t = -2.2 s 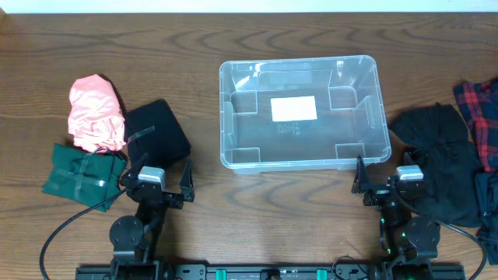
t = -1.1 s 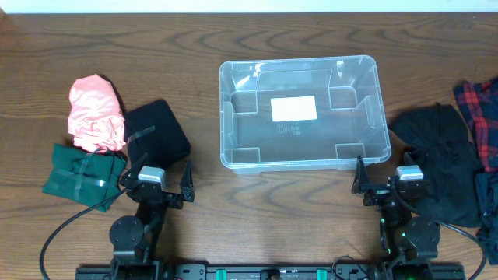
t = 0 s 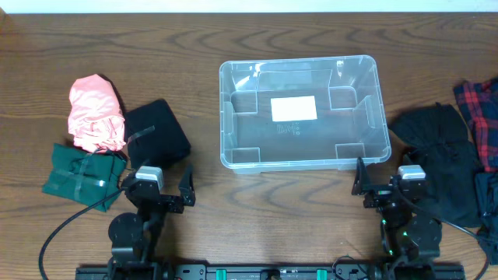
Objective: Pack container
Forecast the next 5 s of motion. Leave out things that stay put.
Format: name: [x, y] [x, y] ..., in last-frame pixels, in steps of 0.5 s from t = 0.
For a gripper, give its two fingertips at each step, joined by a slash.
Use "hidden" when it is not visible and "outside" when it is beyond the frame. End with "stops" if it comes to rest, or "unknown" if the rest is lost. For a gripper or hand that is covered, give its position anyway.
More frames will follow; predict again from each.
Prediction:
large black garment: [441, 163] [441, 163] [441, 163] [439, 159] [436, 154] [412, 146] [355, 135] [298, 123] stops
robot's left gripper: [152, 154]/[192, 162] [148, 148]/[189, 151] stops
robot's right gripper: [361, 158]/[403, 157] [388, 144]/[436, 149] [400, 137]/[447, 144] [406, 155]/[447, 164] [424, 166]/[434, 168] [432, 110]/[435, 110] [325, 110]/[327, 108] [297, 144]/[323, 118] [403, 85]/[454, 82] [452, 127]/[494, 133] [488, 140]/outside

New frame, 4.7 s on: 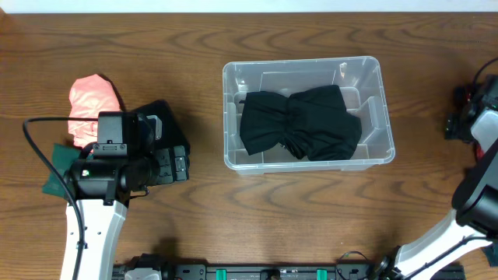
red plaid shirt: [481, 122] [476, 116] [428, 83] [330, 71] [316, 93] [302, 115] stops
navy blue garment: [489, 214] [485, 211] [473, 198] [478, 201] [478, 201] [478, 201] [473, 198] [469, 196] [465, 187] [398, 115] [345, 116]
robot's right gripper: [462, 132]/outside [496, 146]/[496, 146] [450, 71]/[451, 71] [344, 89]/[345, 88] [295, 125]/[320, 108] [390, 115]/[440, 122] [448, 164]/[463, 203] [458, 186]/[463, 223] [453, 200]/[453, 200] [408, 113]/[408, 113] [340, 136]/[341, 136]

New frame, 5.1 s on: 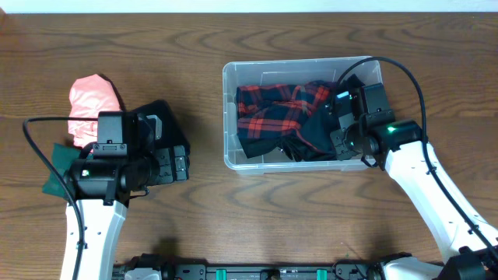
folded black taped garment: [156, 135] [156, 135] [156, 135] [156, 135] [156, 134] [157, 132] [160, 116] [228, 102] [325, 110] [345, 112] [345, 115]
robot's left gripper: [152, 154]/[192, 152] [152, 154]/[192, 152] [152, 154]/[192, 152] [152, 153]/[192, 151] [129, 141]/[166, 128] [146, 143]/[173, 129] [164, 132]/[167, 131] [242, 110]/[245, 111] [338, 121]/[341, 121] [331, 126]/[363, 127] [253, 95]/[292, 97]
robot's right gripper: [336, 140]/[345, 137] [340, 97]/[365, 88] [330, 131]/[334, 130] [321, 123]/[354, 115] [347, 119]/[393, 111] [352, 121]/[399, 114] [387, 119]/[438, 125] [411, 126]/[464, 140] [411, 129]/[463, 143] [410, 131]/[463, 144] [385, 116]/[409, 116]

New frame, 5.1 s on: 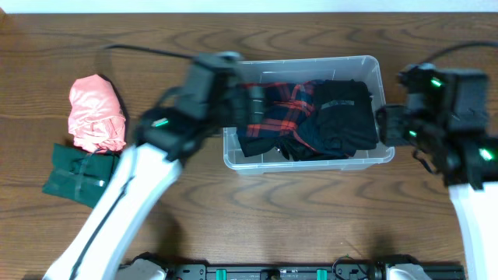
folded green garment: [85, 176] [85, 176] [85, 176] [85, 176] [86, 176] [109, 162] [169, 118] [279, 100] [302, 107] [296, 110] [296, 111]
robot's left gripper: [231, 90]/[271, 91] [128, 120]/[167, 101] [68, 153]/[100, 121] [72, 206]/[82, 169] [82, 196]/[89, 162] [103, 169]/[104, 167] [167, 119]/[168, 118] [281, 105]/[282, 105] [289, 107]/[310, 113] [205, 75]/[244, 76] [113, 92]/[153, 76]
robot's right gripper: [375, 114]/[395, 113] [333, 137]/[345, 136] [329, 132]/[360, 127] [346, 126]/[387, 120] [347, 129]/[387, 123] [349, 130]/[388, 125] [359, 125]/[400, 126] [380, 124]/[423, 132] [379, 126]/[422, 133] [338, 87]/[345, 86] [292, 113]/[296, 112]

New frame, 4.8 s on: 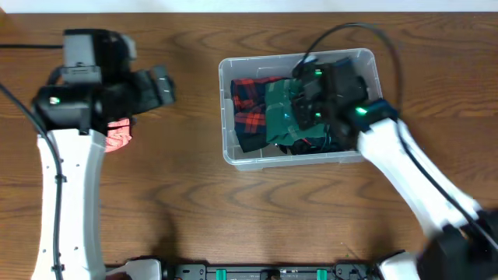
pink garment: [99, 114] [99, 114] [99, 114] [99, 114] [114, 109] [147, 65] [192, 72] [242, 98] [251, 104] [249, 107] [249, 110]
robot's left gripper: [133, 84]/[174, 73] [81, 102]/[120, 81] [42, 110]/[72, 86] [73, 117]/[94, 97] [101, 103]/[102, 103] [120, 49]/[121, 49] [245, 71]/[246, 71] [253, 87]/[267, 87] [177, 63]/[220, 60] [100, 88]/[144, 70] [98, 89]/[142, 71]
robot's right gripper: [295, 105]/[300, 103] [292, 114]/[298, 113] [324, 102]/[358, 93] [342, 114]/[377, 108] [345, 115]/[378, 109] [388, 112]/[430, 113] [393, 121]/[435, 123] [392, 124]/[434, 125] [328, 80]/[343, 74] [251, 116]/[258, 111] [271, 84]/[310, 65]

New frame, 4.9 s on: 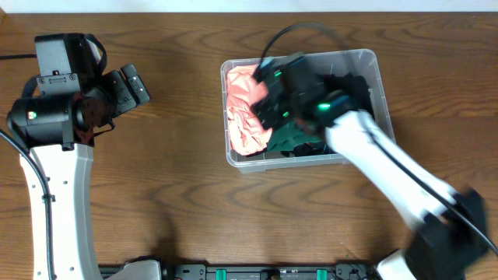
robot's left gripper: [99, 89]/[143, 71] [97, 94]/[142, 79] [106, 144]/[155, 136] [111, 187]/[159, 180] [111, 188]/[159, 181] [111, 188]/[159, 181] [112, 188]/[159, 181] [112, 188]/[159, 181] [122, 183]/[168, 179] [128, 145]/[172, 145] [138, 151]/[179, 151]
robot's right gripper: [255, 107]/[280, 91] [370, 72]/[421, 69] [397, 152]/[448, 158] [396, 193]/[447, 198] [389, 193]/[439, 196] [375, 153]/[422, 151] [362, 158]/[406, 153] stops

